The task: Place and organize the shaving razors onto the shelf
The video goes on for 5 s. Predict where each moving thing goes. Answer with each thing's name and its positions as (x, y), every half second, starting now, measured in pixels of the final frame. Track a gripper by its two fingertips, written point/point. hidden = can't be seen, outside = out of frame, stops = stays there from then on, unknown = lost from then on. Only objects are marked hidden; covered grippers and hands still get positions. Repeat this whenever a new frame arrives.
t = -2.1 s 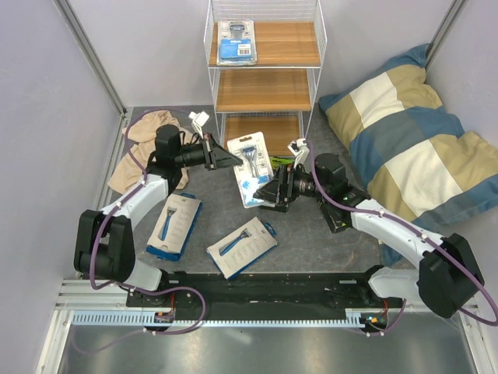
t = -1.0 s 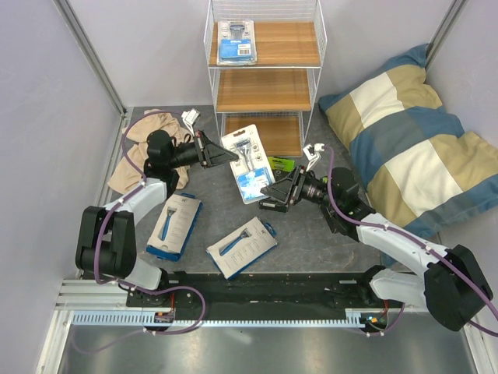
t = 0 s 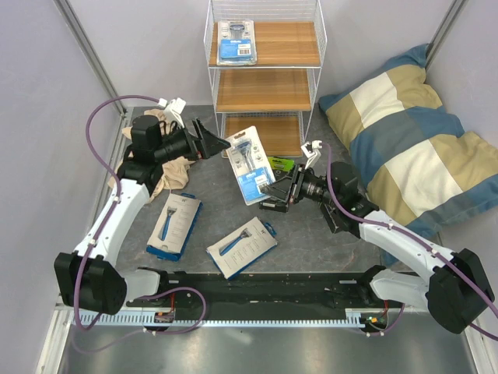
clear razor blister pack with blue label: (251, 165) (248, 134) (255, 83) (275, 41) (277, 34) (277, 40) (278, 46) (278, 51) (277, 51) (277, 49) (279, 44)
robot's left gripper: (214, 145)/(229, 144) (195, 149)/(215, 145) (197, 151)/(217, 147) (200, 154)/(220, 150) (201, 157)/(221, 153) (205, 155)/(223, 152) (256, 116)/(256, 116) (284, 100)/(284, 100) (289, 89)/(289, 89) (289, 80)/(289, 80) (293, 69)/(293, 69)
robot's right gripper: (263, 189)/(265, 189) (262, 166)/(265, 165) (266, 114)/(269, 113) (283, 69)/(286, 70) (282, 60)/(284, 62) (280, 57)/(286, 64) (280, 56)/(288, 66) (281, 55)/(290, 67) (280, 57)/(290, 69) (281, 59)/(290, 71) (287, 66)/(296, 77)

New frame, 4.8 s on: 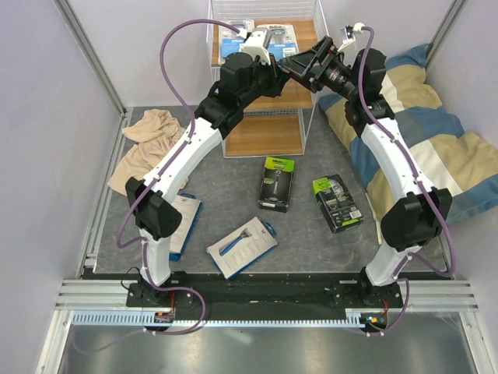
white and blue razor box: (242, 248) (242, 248) (242, 248) (242, 248) (242, 248) (242, 248) (242, 248) (240, 247) (244, 249) (256, 255) (261, 257)
robot's left gripper: (289, 75)/(289, 75) (294, 67)/(294, 67) (282, 104)/(300, 107) (257, 126)/(279, 133) (247, 169)/(268, 175) (240, 196)/(260, 201) (230, 225)/(250, 228) (228, 236)/(248, 238) (231, 242)/(250, 241) (239, 255)/(249, 253) (243, 262)/(251, 260)
robot's right gripper: (282, 61)/(290, 73) (290, 77)/(299, 87) (293, 105)/(303, 113) (294, 142)/(308, 149) (295, 182)/(310, 190) (278, 215)/(294, 218) (265, 245)/(282, 248) (257, 247)/(271, 251) (254, 244)/(268, 247) (256, 237)/(270, 241) (256, 237)/(270, 240)

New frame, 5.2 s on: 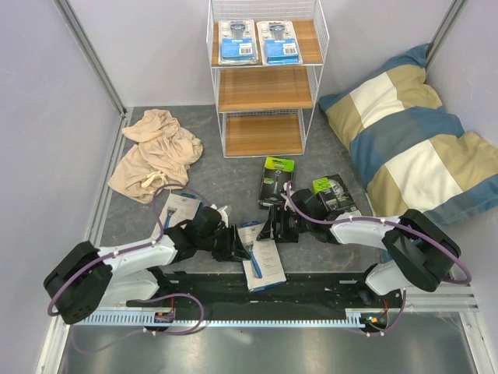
white and blue razor box: (261, 257) (261, 263) (263, 272) (266, 278) (267, 278) (269, 278) (266, 260) (258, 226) (250, 192) (245, 182) (241, 173)
robot's left gripper: (242, 259)/(250, 257) (242, 261)/(247, 260) (244, 271)/(248, 270) (242, 281)/(256, 275) (239, 274)/(252, 268) (254, 275)/(261, 272) (255, 255)/(257, 255) (248, 224)/(251, 223) (234, 180)/(236, 179) (228, 167)/(230, 167) (229, 167)/(230, 166)
robot's right gripper: (257, 238)/(272, 241) (261, 247)/(275, 249) (264, 255)/(277, 257) (266, 257)/(279, 259) (266, 258)/(279, 259) (266, 257)/(279, 259) (262, 246)/(277, 246) (265, 228)/(281, 228) (267, 216)/(283, 217) (257, 199)/(269, 202) (254, 194)/(261, 197)

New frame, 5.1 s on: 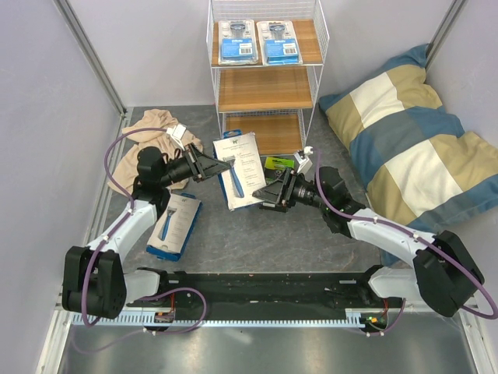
white and blue razor box: (240, 171) (240, 168) (242, 165) (244, 144) (246, 119) (246, 102) (246, 100) (245, 99) (245, 97) (245, 95) (246, 91)
robot's left gripper: (229, 166)/(230, 165) (227, 167)/(231, 161) (203, 152)/(219, 148) (177, 159)/(199, 154) (180, 162)/(202, 157) (187, 159)/(206, 155) (225, 146)/(226, 146) (249, 141)/(249, 141) (250, 134)/(250, 134) (253, 125)/(253, 125) (257, 118)/(257, 118)
robot's right gripper: (254, 194)/(259, 196) (256, 193)/(259, 194) (259, 185)/(263, 187) (261, 166)/(265, 168) (266, 134)/(270, 137) (259, 120)/(262, 124) (257, 116)/(260, 121) (255, 110)/(260, 118) (255, 107)/(260, 117) (255, 107)/(261, 118) (259, 113)/(265, 123)

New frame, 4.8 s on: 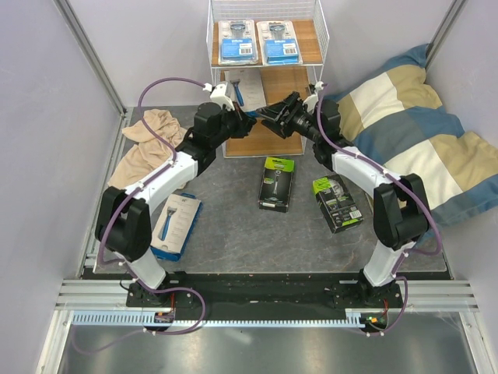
white and blue razor box: (174, 227) (174, 227) (174, 227) (174, 227) (174, 227) (174, 227) (174, 227) (174, 226) (172, 225) (187, 226) (223, 209)
robot's left gripper: (256, 120)/(256, 120) (254, 112)/(254, 112) (252, 114)/(252, 114) (237, 124)/(244, 125) (220, 158)/(243, 161) (193, 165)/(217, 164) (173, 175)/(196, 168) (176, 181)/(197, 174) (175, 182)/(196, 175) (175, 185)/(196, 177) (180, 201)/(200, 193)
robot's right gripper: (258, 111)/(263, 121) (262, 116)/(268, 125) (266, 124)/(273, 132) (270, 139)/(281, 147) (245, 177)/(261, 179) (220, 222)/(237, 221) (204, 217)/(220, 219) (192, 221)/(205, 222) (191, 217)/(195, 217) (201, 212)/(202, 212) (237, 211)/(238, 211)

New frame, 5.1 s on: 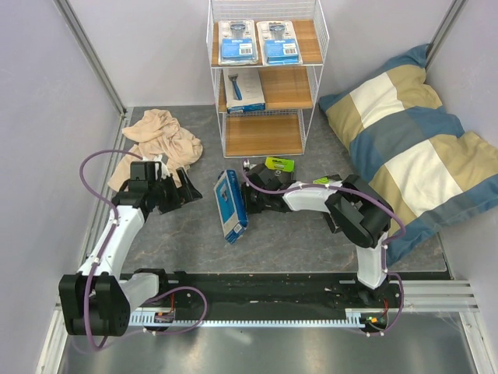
white and blue razor box: (230, 206) (231, 207) (228, 208) (218, 208) (216, 207) (213, 207) (211, 204) (214, 195) (217, 186) (227, 171) (241, 157)
robot's left gripper: (181, 204)/(200, 196) (197, 205)/(216, 197) (206, 202)/(225, 195) (205, 202)/(225, 195) (204, 199)/(224, 192) (202, 200)/(222, 194) (202, 202)/(219, 197) (208, 200)/(211, 200) (211, 185)/(213, 185) (225, 164)/(227, 164) (238, 150)/(238, 150)
robot's right gripper: (239, 213)/(239, 213) (244, 216)/(244, 216) (243, 209)/(243, 209) (229, 205)/(229, 205) (224, 210)/(224, 210) (218, 211)/(218, 211) (220, 212)/(221, 212) (230, 213)/(234, 213) (233, 206)/(248, 204) (250, 188)/(264, 190) (258, 190)/(267, 192)

